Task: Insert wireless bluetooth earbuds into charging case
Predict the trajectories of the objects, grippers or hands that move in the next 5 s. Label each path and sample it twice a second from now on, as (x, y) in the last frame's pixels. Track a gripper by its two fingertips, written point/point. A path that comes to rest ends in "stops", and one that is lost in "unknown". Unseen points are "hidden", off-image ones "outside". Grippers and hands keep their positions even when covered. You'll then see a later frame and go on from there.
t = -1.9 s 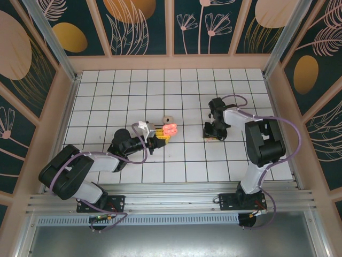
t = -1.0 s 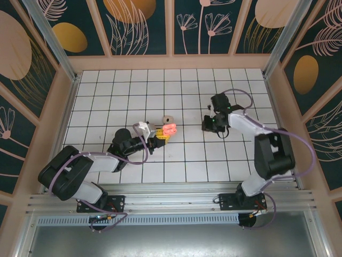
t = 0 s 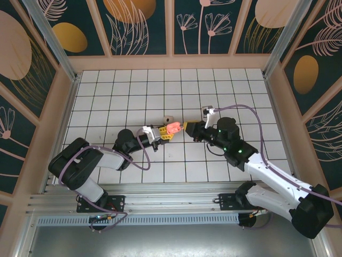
pink earbud charging case: (173, 128) (173, 128) (173, 127) (173, 125) (174, 123) (176, 122) stops
small pink earbud: (182, 126) (178, 128) (167, 138) (163, 142) stops
robot's left gripper: (173, 130)/(174, 132) (172, 129)/(173, 132) (172, 129)/(174, 132) (174, 128)/(175, 130) (175, 125)/(176, 127) stops
robot's right gripper: (184, 124)/(186, 123) (180, 126)/(182, 125) (178, 125)/(180, 124) (180, 121)/(183, 119) (180, 119)/(182, 117) (181, 120)/(183, 118) (178, 123)/(182, 119) (176, 126)/(184, 118) (184, 118)/(191, 111) (180, 117)/(184, 113) (178, 121)/(180, 119)

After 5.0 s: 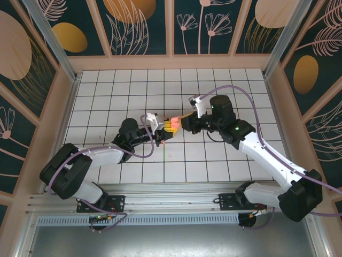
pink earbud charging case: (177, 122) (177, 122) (177, 121) (177, 120) (171, 118) (149, 114) (142, 113) (140, 113) (138, 113) (138, 114) (140, 115)
robot's left gripper: (177, 125)/(178, 127) (177, 125)/(178, 127) (177, 123)/(178, 126) (177, 123)/(178, 126) (174, 122)/(175, 125) (149, 116)/(151, 117) (140, 117)/(142, 118) (139, 118)/(141, 119) (139, 117)/(141, 118) (138, 117)/(140, 118) (142, 121)/(144, 121)
robot's right gripper: (178, 121)/(180, 119) (180, 120)/(181, 119) (182, 118)/(185, 115) (181, 121)/(184, 119) (184, 119)/(189, 116) (176, 135)/(181, 136) (162, 140)/(168, 138) (160, 140)/(165, 137) (160, 144)/(165, 142) (163, 144)/(166, 143) (178, 142)/(181, 142)

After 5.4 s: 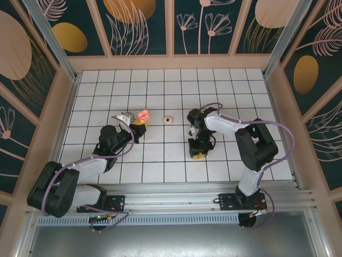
pink earbud charging case: (143, 116) (144, 117) (147, 119) (159, 130) (159, 127) stops
small pink earbud: (198, 156) (196, 152) (194, 143) (181, 141) (192, 147) (194, 151) (195, 154) (194, 154) (193, 154) hidden hidden
robot's left gripper: (144, 120)/(146, 121) (144, 121)/(146, 122) (147, 123)/(149, 124) (157, 131)/(159, 134) stops
robot's right gripper: (193, 158)/(196, 158) (191, 153)/(195, 153) (189, 141)/(191, 141) (180, 141)/(181, 141) (190, 147)/(193, 147) (192, 154)/(195, 154) (188, 151)/(195, 151) (186, 152)/(192, 151) (179, 154)/(183, 153) (186, 155)/(191, 156) (188, 157)/(194, 158)

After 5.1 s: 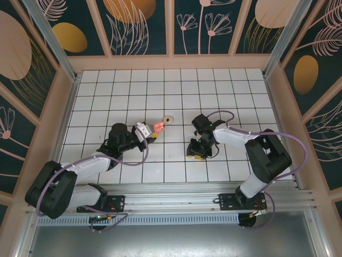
pink earbud charging case: (158, 127) (158, 127) (158, 127) (158, 127) (158, 127) (160, 128) (164, 127) (166, 126) stops
small pink earbud: hidden (190, 148) (190, 148) (190, 148) (191, 148) (189, 144) (177, 131) (167, 121) hidden hidden hidden
robot's left gripper: (156, 130)/(157, 132) (156, 129)/(157, 132) (156, 129)/(157, 131) (156, 129)/(157, 131) (156, 129)/(157, 132) (158, 131)/(160, 134) (168, 132)/(168, 135) (169, 128)/(170, 130) stops
robot's right gripper: (188, 156)/(194, 157) (186, 147)/(191, 149) (186, 144)/(192, 145) (186, 146)/(192, 146) (187, 147)/(191, 147) (186, 138)/(189, 138) (176, 118)/(178, 115) (167, 124)/(168, 122) (163, 126)/(164, 123) (162, 126)/(163, 124) (162, 129)/(165, 123)

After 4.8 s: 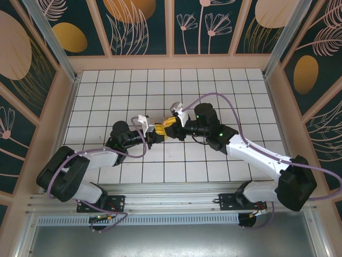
pink earbud charging case: (166, 125) (166, 123) (164, 118) stops
robot's left gripper: (169, 128)/(170, 130) (168, 125)/(169, 128) (164, 120)/(166, 122) stops
robot's right gripper: (162, 128)/(164, 124) (163, 128)/(168, 120) (168, 116)/(178, 111) (162, 119)/(174, 116) (156, 118)/(169, 115) (157, 116)/(171, 113) (158, 117)/(172, 114) (161, 119)/(174, 116) (161, 119)/(174, 115) (160, 119)/(173, 115) (161, 116)/(174, 111)

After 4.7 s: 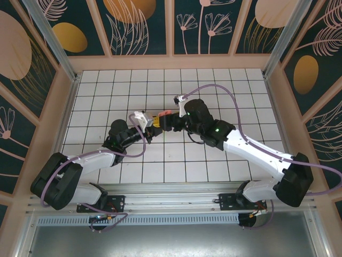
robot's right gripper: (160, 119)/(173, 114) (163, 114)/(176, 110) (163, 117)/(175, 113) (163, 119)/(175, 116) (163, 119)/(175, 116) (163, 117)/(175, 114) (169, 113)/(175, 111) (165, 118)/(169, 117) (165, 119)/(167, 118) stops

